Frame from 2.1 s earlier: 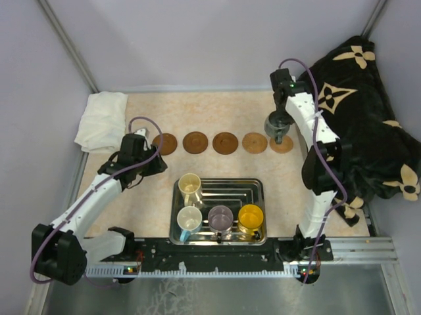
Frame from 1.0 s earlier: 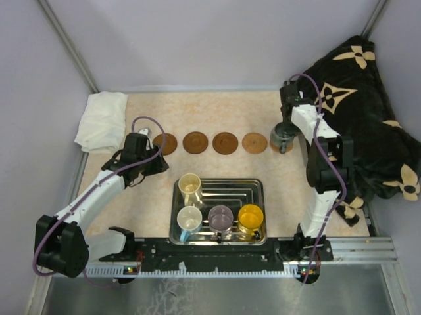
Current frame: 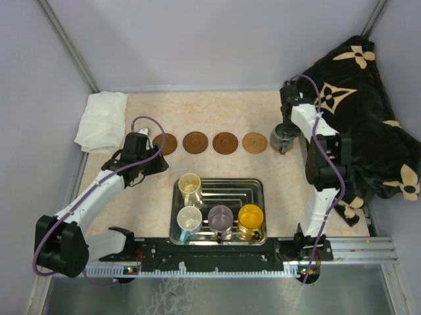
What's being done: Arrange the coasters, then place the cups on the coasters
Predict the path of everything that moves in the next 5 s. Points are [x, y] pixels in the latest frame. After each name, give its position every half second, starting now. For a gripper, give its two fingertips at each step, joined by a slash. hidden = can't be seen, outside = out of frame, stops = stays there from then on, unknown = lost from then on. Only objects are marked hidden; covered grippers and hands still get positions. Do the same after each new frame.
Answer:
yellow glass cup: [251, 219] [251, 219] [251, 219] [251, 219] [251, 219] [251, 219] [251, 219] [245, 214] [241, 210] [240, 207] [238, 194]
robot's right gripper: [295, 136]/[296, 136] [294, 136]/[296, 136] [290, 133]/[296, 133] [290, 118]/[304, 119] [264, 158]/[280, 157] [264, 190]/[279, 189] [253, 207]/[267, 203] [252, 207]/[259, 205] [253, 205]/[254, 205] [251, 204]/[253, 203] [248, 184]/[249, 184]

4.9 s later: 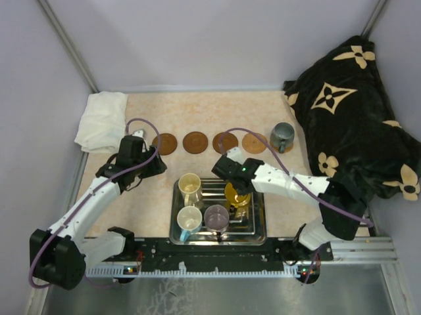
yellow glass cup: [237, 195] [239, 188] [237, 190] [235, 192] [233, 193] [235, 174] [243, 152] [250, 139] [255, 130] [254, 133] [254, 135]
robot's right gripper: [249, 187]/[249, 187] [247, 182]/[252, 179] [238, 186]/[252, 182] [242, 189]/[251, 189] [244, 193]/[245, 193] [247, 175]/[248, 175] [260, 137]/[262, 137] [263, 133]/[264, 133] [265, 131]/[266, 131] [264, 135]/[265, 135] [265, 135]/[266, 135]

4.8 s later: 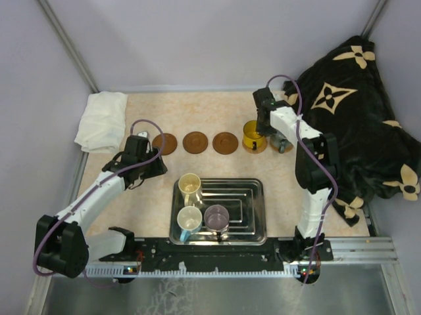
robot's right gripper: [264, 135]/[266, 135] [266, 137]/[267, 138] [266, 137]/[267, 137] [264, 138]/[268, 138] [264, 138]/[268, 138] [264, 132]/[268, 132] [265, 120]/[270, 120] [245, 156]/[252, 156] [227, 197]/[239, 194] [219, 212]/[230, 209] [222, 216]/[226, 215]

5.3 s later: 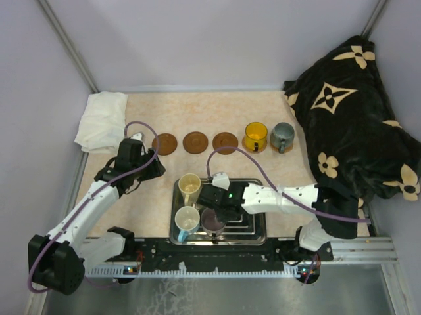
purple glass cup: [213, 221] [221, 197] [219, 144] [220, 124] [224, 133] stops
robot's right gripper: [224, 216]/[225, 216] [237, 188]/[239, 188] [235, 126]/[236, 125] [232, 120]/[233, 120] [234, 124]/[235, 124] [236, 135]/[237, 135] [235, 134]/[236, 134] [233, 133]/[236, 132] [231, 127]/[237, 125] [225, 118]/[235, 115] [210, 173]/[223, 167]

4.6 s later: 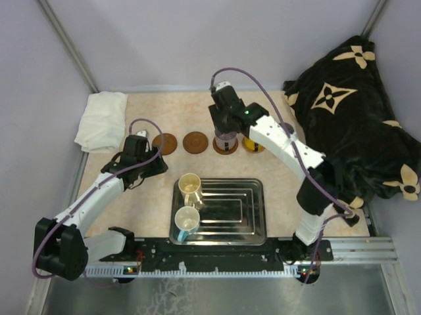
cream mug: [190, 188] [190, 188] [190, 188] [190, 188] [190, 189] [189, 176] [186, 140] [193, 126] [195, 128] [195, 135] [195, 136]
robot's right gripper: [220, 127]/[231, 124] [207, 179]/[220, 173] [194, 177]/[206, 172] [196, 181]/[204, 178] [200, 183]/[201, 183] [199, 177]/[200, 177] [196, 135]/[197, 134] [208, 119]/[208, 118] [203, 121]/[204, 121] [204, 127]/[205, 127] [204, 129]/[204, 129]

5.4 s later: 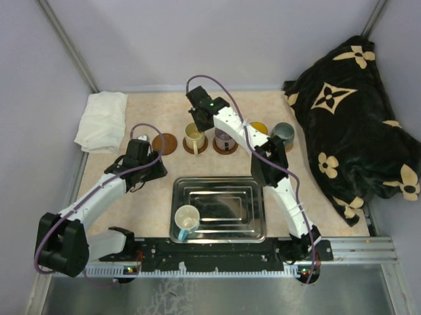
light blue mug with white interior: [187, 220] [187, 220] [187, 220] [187, 220] [187, 220] [187, 220] [186, 219] [186, 218] [190, 210] [182, 188] [159, 159]
robot's left gripper: [154, 175]/[166, 171] [154, 175]/[166, 171] [154, 174]/[166, 171] [150, 170]/[164, 166] [154, 177]/[167, 174] [165, 202]/[177, 199] [171, 214]/[181, 213] [177, 211]/[183, 210] [180, 210]/[180, 210] [184, 180]/[184, 180] [146, 158]/[146, 158]
robot's right gripper: [203, 130]/[204, 130] [201, 129]/[204, 128] [198, 127]/[205, 124] [199, 116]/[217, 110] [232, 117]/[253, 115] [257, 138]/[279, 139] [259, 140]/[280, 142] [259, 141]/[281, 142] [261, 143]/[283, 144] [259, 143]/[281, 144] [259, 153]/[280, 154]

